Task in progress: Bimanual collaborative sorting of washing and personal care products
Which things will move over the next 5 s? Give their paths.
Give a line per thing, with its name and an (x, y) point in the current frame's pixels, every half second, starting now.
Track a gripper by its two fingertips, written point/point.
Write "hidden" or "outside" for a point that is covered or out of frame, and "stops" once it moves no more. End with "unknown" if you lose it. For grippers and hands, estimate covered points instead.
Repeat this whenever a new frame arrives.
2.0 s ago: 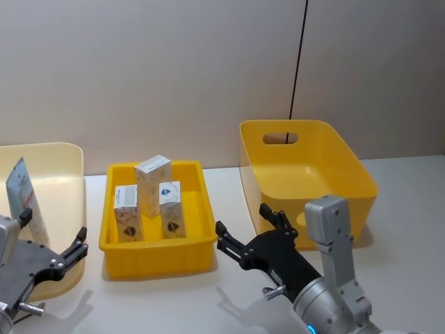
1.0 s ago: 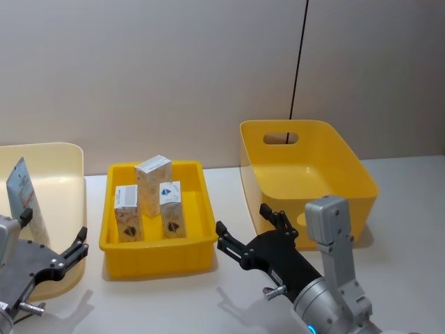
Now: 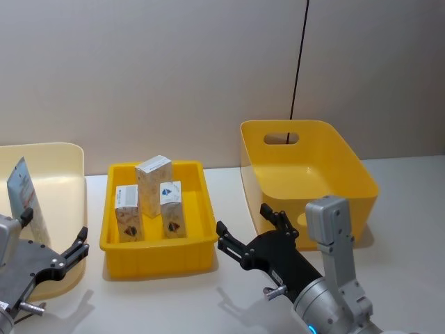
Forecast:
light blue cleanser tube: (26, 203) (26, 203) (26, 203) (31, 202) (31, 202) (31, 202) (31, 202) (30, 201) (29, 191) (37, 180) (52, 169)
robot's left gripper: (28, 207)/(81, 226) (22, 206)/(74, 224) (4, 205)/(57, 219) outside/(42, 207) outside/(43, 196) outside/(49, 195) (6, 185)/(47, 192) (17, 187)/(37, 190) (21, 180)/(33, 183) (26, 156)/(38, 159) (47, 144)/(58, 149)

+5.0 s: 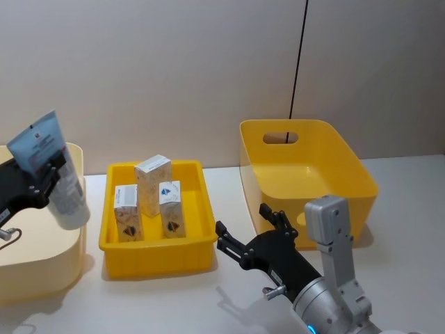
light blue cleanser tube: (52, 169) (85, 174) (130, 193) (146, 203) (155, 208) (156, 210) stops
robot's left gripper: (47, 144)/(58, 149) (84, 147)/(93, 153) (132, 163)/(139, 172) (154, 176)/(160, 185) (159, 180)/(166, 190) stops
robot's right gripper: (219, 227)/(262, 208) (219, 227)/(262, 208) (219, 227)/(262, 208) (219, 227)/(262, 208) (220, 228)/(262, 209) (223, 239)/(261, 215) (219, 244)/(250, 213) (202, 246)/(230, 211) (185, 256)/(209, 217) (164, 256)/(187, 215) (145, 257)/(166, 218)

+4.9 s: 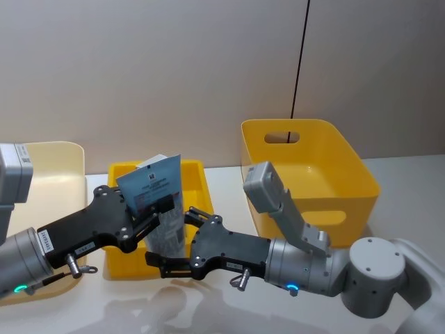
light blue cleanser tube: (158, 210) (159, 211) (159, 212) (169, 205) (194, 190) (230, 165) (267, 135) (305, 104) (328, 102) (330, 117) (325, 137)
robot's left gripper: (161, 182)/(168, 192) (161, 182)/(168, 192) (160, 176)/(173, 196) (153, 168)/(179, 206) stops
robot's right gripper: (147, 258)/(169, 217) (142, 251)/(156, 224) (141, 250)/(153, 226) (144, 247)/(157, 223) (173, 223)/(189, 202) (207, 193)/(226, 176) (244, 154)/(266, 141) (283, 122)/(308, 112) (314, 121)/(340, 114) (317, 143)/(342, 138) (308, 150)/(337, 145)

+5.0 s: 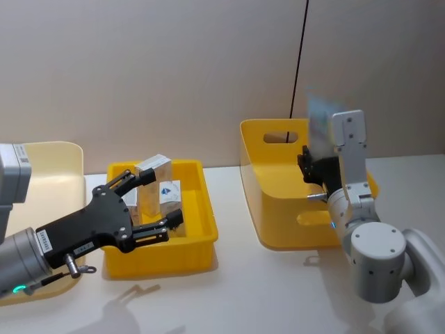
light blue cleanser tube: (325, 137) (330, 182) (329, 181) (333, 182) stops
robot's left gripper: (153, 167)/(180, 207) (153, 167)/(180, 207) (153, 167)/(180, 207) (153, 167)/(180, 207) (153, 167)/(180, 207) (150, 168)/(178, 207) (132, 176)/(166, 210) (109, 186)/(148, 215) (81, 194)/(125, 219) (49, 202)/(98, 224) (28, 207)/(80, 226)
robot's right gripper: (308, 150)/(337, 145) (299, 154)/(342, 146) (298, 152)/(341, 144) (302, 144)/(348, 136) (310, 149)/(358, 141) (300, 157)/(347, 148) (236, 209)/(280, 193) (219, 226)/(262, 208) (220, 227)/(263, 209) (224, 220)/(265, 200) (209, 215)/(247, 192)

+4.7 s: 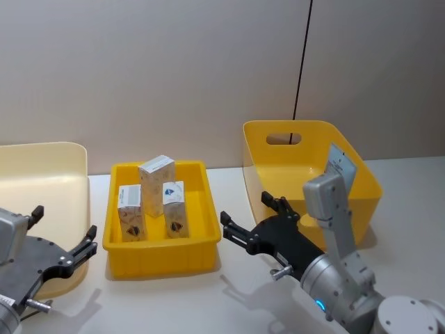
soap box with blue logo: (176, 210) (174, 210) (173, 210) (172, 210) (172, 210) (172, 210) (171, 210) (171, 210) (168, 207) (170, 201) (182, 177)
robot's right gripper: (220, 217)/(260, 196) (201, 217)/(238, 192) (189, 219)/(225, 194) (177, 218)/(212, 193) (166, 218)/(199, 192) (159, 217)/(192, 191) (152, 216)/(184, 190) (152, 214)/(184, 190) (159, 209)/(178, 195) (163, 205)/(179, 194) (175, 185)/(191, 174)

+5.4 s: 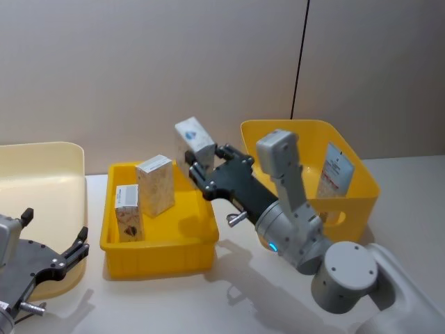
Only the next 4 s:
soap box with blue logo: (195, 151) (230, 124) (265, 128) (291, 140) (304, 155) (303, 174) (300, 194) hidden hidden
robot's right gripper: (189, 155)/(206, 144) (220, 129)/(240, 119) (256, 131)/(277, 124) (283, 143)/(304, 137) (293, 157)/(314, 153) (289, 168)/(309, 164) (278, 173)/(311, 166) (272, 175)/(315, 166) (260, 165)/(303, 154)

